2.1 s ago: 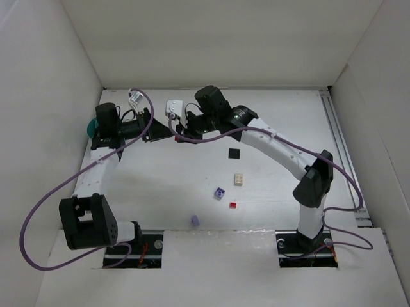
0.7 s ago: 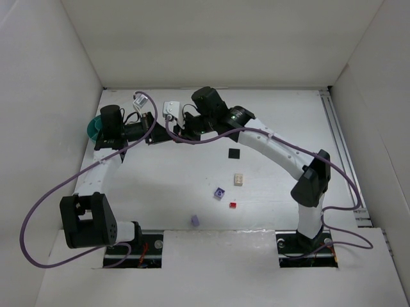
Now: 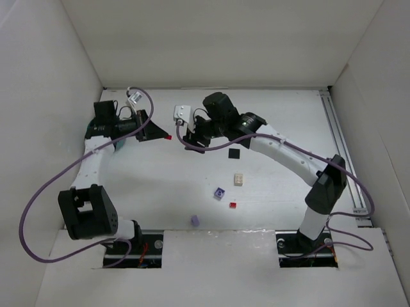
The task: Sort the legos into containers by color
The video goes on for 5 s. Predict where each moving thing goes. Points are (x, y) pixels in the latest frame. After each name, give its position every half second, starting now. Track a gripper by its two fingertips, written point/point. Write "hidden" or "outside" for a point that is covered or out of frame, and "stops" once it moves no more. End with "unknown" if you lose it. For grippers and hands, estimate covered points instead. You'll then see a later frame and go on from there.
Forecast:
small red lego: (168, 137) (123, 121) (112, 118) (114, 121) hidden hidden hidden hidden hidden hidden hidden
robot's left gripper: (167, 134)/(168, 133) (120, 112)/(122, 113) (111, 115)/(113, 115) (114, 118)/(117, 118) (113, 117)/(118, 118) (117, 102)/(126, 104) (121, 101)/(132, 104) (119, 102)/(129, 104) stops
robot's right gripper: (185, 147)/(187, 132) (213, 144)/(217, 132) (213, 146)/(217, 133) (212, 145)/(216, 133) (213, 145)/(217, 133) (238, 175)/(239, 166) (233, 197)/(233, 188) (234, 214)/(234, 205) (233, 211)/(234, 201) (229, 208)/(231, 198) (228, 208)/(229, 202)

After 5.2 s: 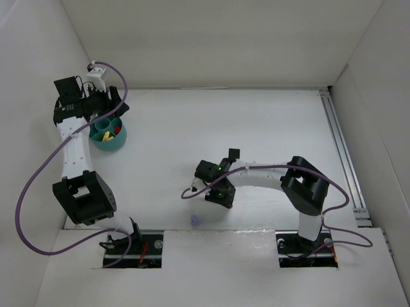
small red lego: hidden hidden hidden (205, 135) (189, 112) (179, 98) hidden hidden hidden (181, 98) (181, 98)
robot's left gripper: (118, 104)/(128, 106) (117, 113)/(127, 114) (128, 118)/(137, 121) (169, 131)/(175, 140) (165, 102)/(174, 107) (168, 100)/(179, 103) (172, 99)/(184, 102) (172, 99)/(180, 101) (178, 99)/(186, 102) (169, 89)/(176, 91) (179, 92)/(180, 92)
robot's right gripper: (228, 207)/(229, 203) (226, 198)/(227, 194) (210, 139)/(212, 138) (201, 131)/(201, 131) (233, 121)/(239, 119) (237, 121)/(243, 118) (237, 122)/(243, 119) (237, 122)/(243, 120) (235, 121)/(240, 118) (231, 121)/(236, 119) (229, 122)/(235, 120)

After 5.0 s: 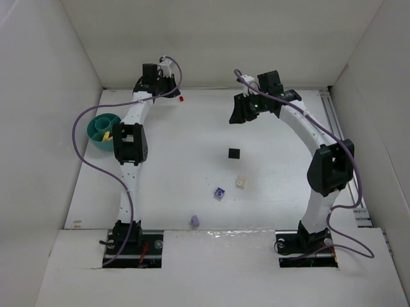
small red lego: (181, 98) (181, 98) (181, 98) (181, 98) (183, 99) (185, 101) (190, 110) (198, 130) (198, 150) stops
robot's left gripper: (179, 92)/(180, 93) (185, 86)/(185, 85) (182, 92)/(183, 91) (174, 85)/(175, 85) (174, 89)/(174, 88) (183, 96)/(183, 95) (191, 102)/(192, 102) (203, 132)/(204, 132) (195, 124)/(198, 125) (178, 112)/(182, 119) (196, 130)/(196, 139)
robot's right gripper: (229, 122)/(235, 120) (229, 124)/(235, 121) (230, 127)/(235, 125) (227, 132)/(233, 129) (230, 130)/(236, 127) (231, 131)/(237, 128) (232, 130)/(237, 127) (235, 130)/(240, 127) (242, 127)/(249, 124) (240, 130)/(247, 125) (264, 127)/(274, 123)

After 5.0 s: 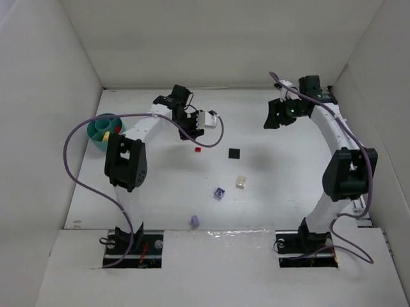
robot's left gripper: (196, 130)/(196, 139) (201, 143)/(199, 153) (203, 148)/(202, 157) (201, 147)/(200, 156) (195, 147)/(194, 157) (194, 151)/(194, 155) (183, 137)/(184, 141) (137, 115)/(141, 118) (123, 116)/(127, 119) (117, 118)/(122, 121) (117, 119)/(122, 122)
robot's right gripper: (264, 127)/(274, 123) (270, 128)/(281, 124) (271, 128)/(282, 124) (273, 130)/(283, 127) (272, 128)/(282, 125) (272, 128)/(282, 126) (261, 130)/(270, 126) (247, 127)/(255, 122) stops

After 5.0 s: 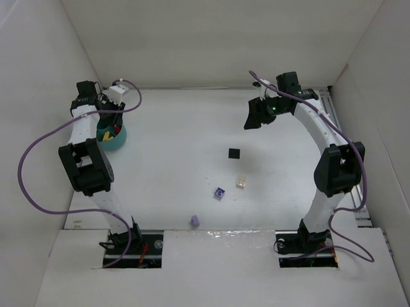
robot's left gripper: (117, 119)/(122, 122) (115, 120)/(123, 124) (117, 108)/(125, 111) (103, 106)/(117, 110) (112, 122)/(126, 122) (94, 130)/(116, 128) (86, 125)/(106, 132) (90, 134)/(106, 143) (88, 135)/(103, 145) (89, 138)/(104, 148) (98, 142)/(111, 154)
robot's right gripper: (244, 128)/(253, 123) (244, 127)/(253, 122) (242, 127)/(251, 123) (206, 129)/(214, 122) (184, 106)/(193, 101) (188, 112)/(198, 108) (187, 112)/(196, 107) (187, 112)/(197, 107) (188, 115)/(197, 110) stops

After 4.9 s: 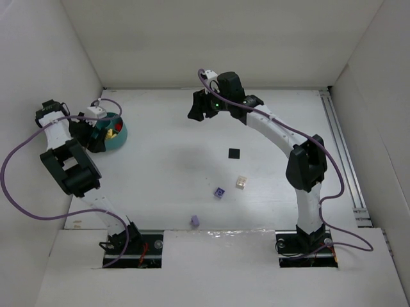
robot's left gripper: (92, 138)/(106, 150) (111, 136)/(122, 151) (98, 122)/(116, 135) (98, 118)/(116, 127) (100, 131)/(120, 137) (98, 129)/(119, 133) (103, 135)/(123, 139) (102, 136)/(123, 139) (104, 137)/(124, 141) (119, 134)/(138, 139) (121, 126)/(140, 132)

